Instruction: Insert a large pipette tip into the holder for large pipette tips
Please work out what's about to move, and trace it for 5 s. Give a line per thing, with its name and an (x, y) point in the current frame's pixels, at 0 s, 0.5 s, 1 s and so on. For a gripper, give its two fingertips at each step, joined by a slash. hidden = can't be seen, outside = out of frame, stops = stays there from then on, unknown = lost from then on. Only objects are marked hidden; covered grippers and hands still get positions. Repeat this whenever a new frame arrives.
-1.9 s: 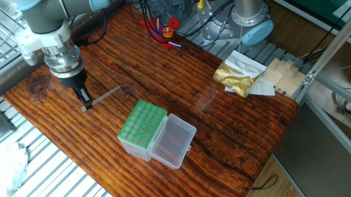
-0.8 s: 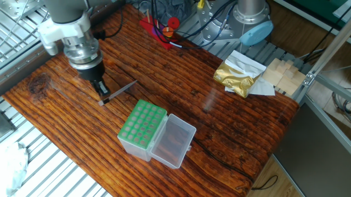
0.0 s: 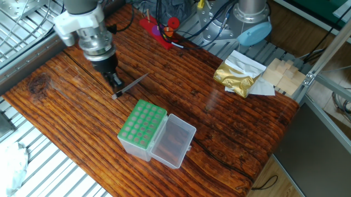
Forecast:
large clear pipette tip: (129, 86) (136, 85) (140, 84) (141, 83) (142, 81) (143, 79) (142, 77) (141, 76) stops
gripper: (118, 96)/(117, 95) (129, 93)/(127, 92) (132, 92)/(130, 91) (136, 92)/(132, 89) (139, 88)/(135, 86) (139, 87)/(134, 84) (137, 87)/(131, 83) (137, 85)/(132, 81) (137, 83)/(132, 79) stops

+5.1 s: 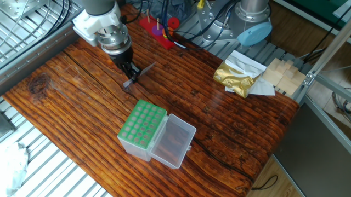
large clear pipette tip: (139, 74) (138, 76) (135, 82) (135, 82) (135, 82) (134, 81) (133, 81) (132, 80) (131, 80) (130, 81) (129, 82)
gripper: (135, 81)/(131, 78) (137, 86)/(132, 83) (140, 90)/(134, 86) (139, 90)/(133, 87) (137, 90)/(132, 87) (135, 89)/(130, 86) (135, 89)/(130, 86) (134, 88)/(130, 85) (132, 89)/(128, 86) (129, 90)/(125, 87) (128, 93)/(123, 90)

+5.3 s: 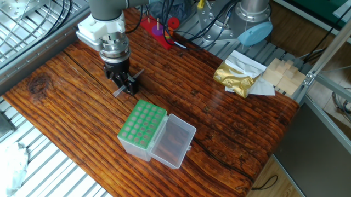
gripper: (127, 95)/(122, 91) (126, 96)/(121, 93) (126, 97)/(121, 93) (126, 97)/(120, 94) (126, 97)/(120, 94) (126, 97)/(119, 93) (125, 91)/(118, 87) (123, 86)/(118, 83) (120, 85)/(114, 82) (120, 89)/(115, 86) (122, 85)/(117, 82)

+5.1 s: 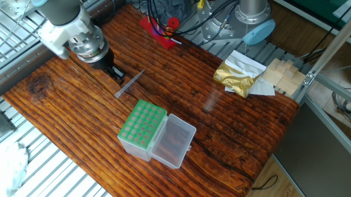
gripper: (122, 84)/(118, 81) (125, 79)/(120, 76) (126, 79)/(122, 76) (133, 72)/(130, 70) (135, 67)/(133, 65) (137, 65)/(134, 64) (138, 70)/(136, 68) (139, 75)/(136, 73) (137, 78)/(135, 76) (137, 79)/(135, 78) (136, 81)/(134, 79)

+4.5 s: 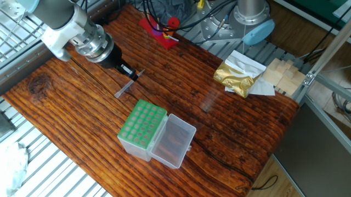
gripper: (137, 79)/(135, 78) (136, 81)/(134, 79) (133, 79)/(130, 78) (128, 79)/(126, 78) (124, 83)/(122, 81) (123, 82)/(120, 81) (121, 79)/(118, 77) (119, 81)/(116, 80) (121, 83)/(118, 82) (121, 86)/(118, 84) (120, 89)/(118, 88)

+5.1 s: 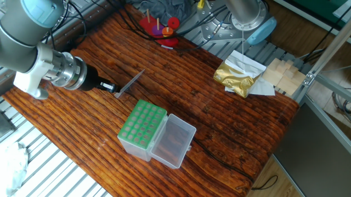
gripper: (120, 90)/(118, 89) (120, 92)/(118, 91) (121, 92)/(118, 91) (121, 91)/(117, 89) (120, 92)/(115, 90) (118, 94)/(113, 92) (117, 96)/(112, 93) (119, 96)/(113, 93) (121, 97)/(116, 94) stops

